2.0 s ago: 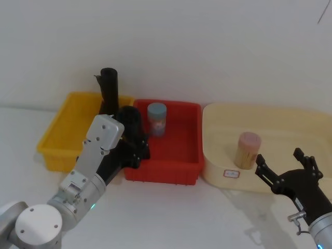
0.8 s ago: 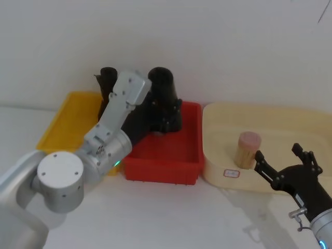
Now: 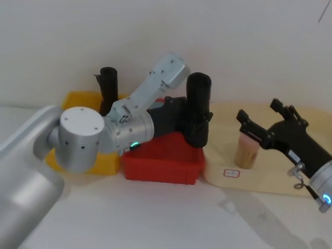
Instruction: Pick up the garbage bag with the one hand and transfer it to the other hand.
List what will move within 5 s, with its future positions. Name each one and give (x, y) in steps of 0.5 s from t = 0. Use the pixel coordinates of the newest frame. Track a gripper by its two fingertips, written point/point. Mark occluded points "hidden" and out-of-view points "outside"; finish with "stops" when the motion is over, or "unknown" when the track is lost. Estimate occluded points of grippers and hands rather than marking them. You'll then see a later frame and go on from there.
black garbage bag roll: (198, 110) (202, 102) (209, 102) (214, 108) (218, 106) (223, 105) (228, 107) (230, 107) stops
robot's left gripper: (200, 106)/(211, 118) (203, 98)/(214, 111) (210, 98)/(221, 111) (215, 104)/(225, 117) (219, 100)/(229, 113) (224, 101)/(235, 114) (230, 103)/(241, 117) (232, 103)/(243, 117) stops
robot's right gripper: (239, 109)/(272, 98) (229, 93)/(260, 82) (222, 87)/(252, 77) (216, 82)/(245, 73) (211, 82)/(238, 73) (207, 82)/(234, 73) (203, 82)/(231, 72) (204, 81)/(226, 73) (205, 80)/(224, 73) stops

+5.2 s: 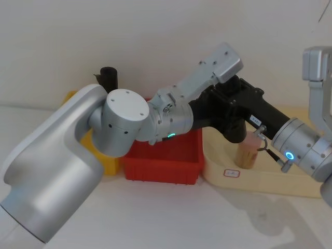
black garbage bag roll: (231, 108) (231, 108) (230, 108) (236, 101) (240, 98) (244, 96) (242, 94) (240, 88) (240, 85) (235, 102) (229, 130)
robot's left gripper: (234, 103)/(245, 117) (234, 103)/(245, 117) (233, 103)/(244, 117) (240, 96)/(250, 111) (251, 93)/(261, 107) (251, 93)/(261, 107) (244, 87)/(254, 101) (242, 83)/(252, 97) (242, 81)/(252, 96) (242, 80)/(252, 95) (237, 73)/(257, 101)
robot's right gripper: (205, 80)/(222, 73) (205, 80)/(222, 73) (205, 79)/(223, 72) (209, 69)/(227, 62) (213, 66)/(231, 58) (221, 66)/(240, 58) (234, 61)/(254, 53) (232, 64)/(251, 56) (230, 65)/(249, 57) (231, 65)/(251, 57) (227, 67)/(257, 56)

